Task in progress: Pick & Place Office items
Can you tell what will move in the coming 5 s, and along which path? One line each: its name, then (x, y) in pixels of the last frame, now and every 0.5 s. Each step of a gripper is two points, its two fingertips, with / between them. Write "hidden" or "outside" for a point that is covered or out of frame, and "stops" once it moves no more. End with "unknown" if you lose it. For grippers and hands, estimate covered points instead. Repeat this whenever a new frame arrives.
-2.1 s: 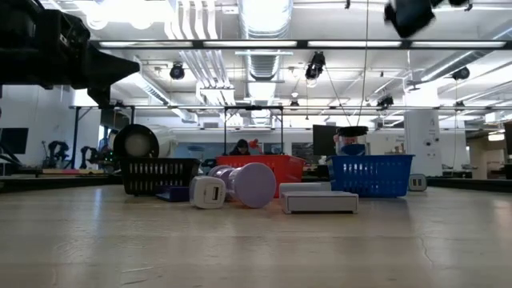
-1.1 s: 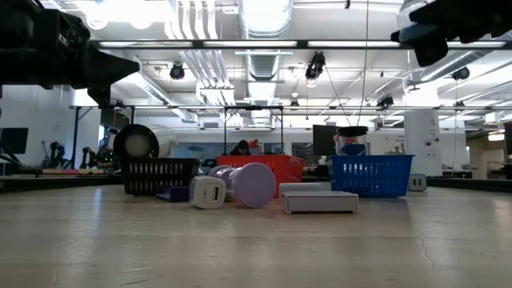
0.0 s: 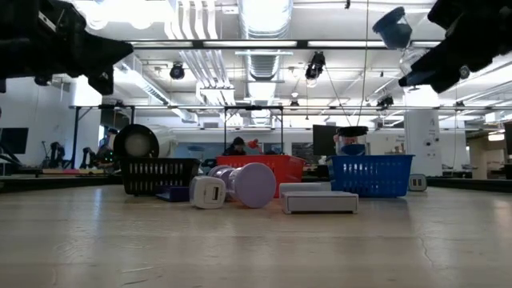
blue sand hourglass: (404, 48) (384, 26) (359, 36) (340, 40) (327, 40) (319, 34) (314, 29) (314, 29) (313, 30) (276, 17) (239, 4)
robot's left gripper: (132, 48)/(131, 47) (136, 33)/(135, 33) outside outside (292, 2)/outside (293, 15)/(296, 14) (294, 16)/(296, 16) (295, 17)/(297, 18) (296, 19)/(296, 19) (293, 18)/(293, 18) outside
robot's right gripper: (411, 68)/(401, 80) (395, 47)/(389, 55) (375, 56)/(370, 59) (357, 59)/(353, 61) (343, 57)/(340, 60) (336, 52)/(333, 56) (330, 49)/(328, 54) (329, 49)/(327, 54) (329, 49)/(327, 55) (327, 43)/(324, 50) outside/(340, 6)

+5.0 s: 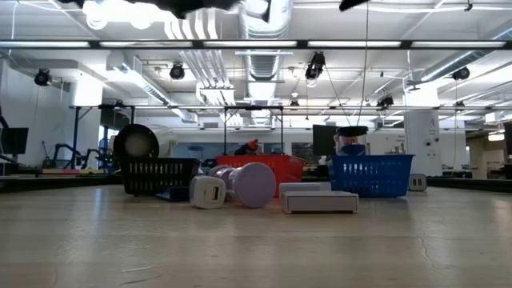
blue sand hourglass: (239, 4) (200, 21) (160, 37) (157, 43) (157, 47) (157, 46) (159, 43) (173, 26) (198, 0) hidden hidden
robot's left gripper: outside (159, 19)/(153, 8) (143, 38)/(134, 26) (143, 42)/(134, 32) (143, 46)/(133, 36) (143, 47)/(133, 35) (143, 47)/(133, 35) (157, 21)/(149, 6) outside outside outside
robot's right gripper: outside/(340, 6) outside (391, 8)/(391, 9) (396, 39)/(396, 39) (400, 35)/(400, 35) (400, 35)/(400, 35) (400, 36)/(400, 36) (403, 24)/(397, 28) outside/(386, 9) outside outside

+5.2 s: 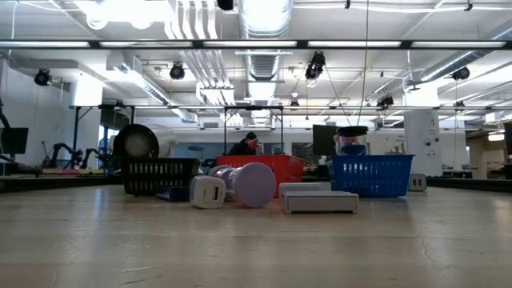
blue sand hourglass: hidden hidden hidden hidden hidden hidden hidden hidden (406, 15) (403, 30) (396, 40)
robot's left gripper: outside outside outside outside outside outside outside (145, 12)/(145, 12) (141, 24)/(140, 23) stops
robot's right gripper: outside outside outside outside outside outside outside outside (429, 11)/(413, 28) (426, 25)/(411, 40) (407, 14)/(402, 27)

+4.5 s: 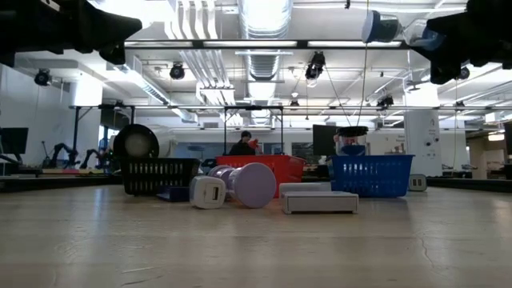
blue sand hourglass: (403, 30) (396, 40) (386, 62) (381, 93) (378, 121) (374, 142) (374, 150) (374, 159) stops
robot's right gripper: (426, 25)/(411, 40) (407, 14)/(402, 27) (390, 34)/(388, 44) (386, 80)/(383, 88) (381, 110)/(378, 115) (374, 130)/(373, 133) (376, 148)/(375, 149) (373, 152)/(373, 153) (375, 154)/(375, 155) (372, 139)/(372, 143) (355, 72)/(352, 84)

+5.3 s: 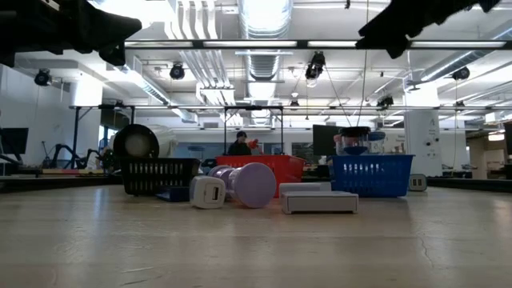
robot's left gripper: (141, 24)/(140, 23) (141, 24)/(140, 23) (144, 28)/(143, 27) (147, 35)/(147, 34) (149, 41)/(149, 41) (154, 37)/(154, 37) (173, 55)/(173, 54) (174, 117)/(168, 117) (196, 143)/(165, 148) (197, 164)/(151, 174) (194, 190)/(145, 201)
robot's right gripper: (359, 34)/(356, 45) (379, 27)/(379, 27) (394, 30)/(394, 30) (401, 33)/(401, 33) (397, 37)/(397, 37) (394, 45)/(394, 45) stops

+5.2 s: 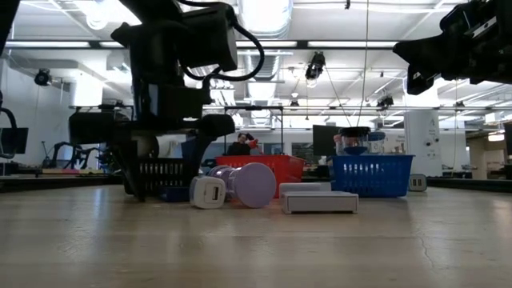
flat dark blue box: (174, 194) (170, 135) (160, 70) (136, 22) (130, 37) (126, 57) (127, 54) (154, 31) (219, 65) (262, 110) hidden
robot's left gripper: (190, 201)/(142, 209) (176, 201)/(152, 205) (184, 51)/(163, 48) (153, 4)/outside (135, 38)/(127, 27) (133, 57)/(125, 48) (133, 59)/(126, 50) (149, 16)/(146, 5) (231, 68)/(234, 65) (274, 130)/(277, 130) (271, 160)/(274, 163)
robot's right gripper: (394, 47)/(394, 47) (394, 48)/(394, 48) (393, 51)/(393, 51) (393, 50)/(393, 50) (393, 49)/(393, 49) (393, 49)/(393, 49) (393, 50)/(393, 50) (388, 55)/(388, 55) stops

